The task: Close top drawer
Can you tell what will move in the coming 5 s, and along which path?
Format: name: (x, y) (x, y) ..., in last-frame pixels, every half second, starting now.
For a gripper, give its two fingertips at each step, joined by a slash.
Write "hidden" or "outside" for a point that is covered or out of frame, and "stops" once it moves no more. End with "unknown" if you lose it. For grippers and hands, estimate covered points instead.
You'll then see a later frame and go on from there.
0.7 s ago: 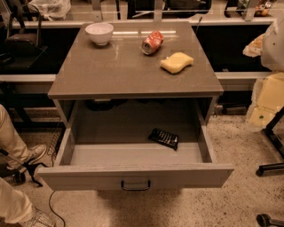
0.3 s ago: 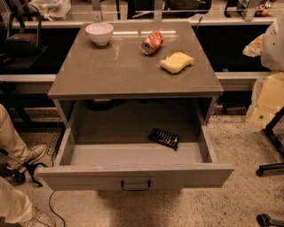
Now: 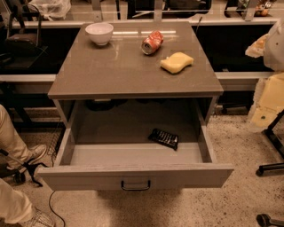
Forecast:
gray top drawer: (136, 142) (136, 142) (136, 142) (136, 142) (136, 142) (136, 142) (136, 142) (136, 140) (136, 135) (136, 132) (136, 127)
black snack bar: (164, 139) (164, 139) (164, 139) (164, 139) (164, 139) (164, 139) (164, 139) (164, 137) (163, 132) (162, 129) (162, 125)
robot gripper: (253, 129)/(258, 130) (220, 166)/(226, 169) outside outside outside outside outside (172, 193)/(176, 197) (176, 186)/(180, 190) (183, 177)/(186, 181) (189, 169)/(192, 173)

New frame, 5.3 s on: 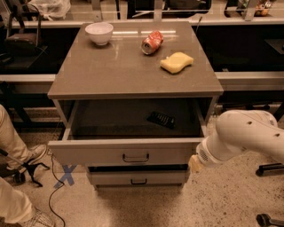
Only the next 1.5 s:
gray top drawer: (136, 123) (136, 118) (136, 108) (136, 106)
black snack bar: (161, 120) (161, 116) (159, 105) (159, 103)
robot gripper: (190, 167)/(194, 171) (185, 152)/(189, 156) (182, 142)/(185, 146) (180, 133)/(183, 137)

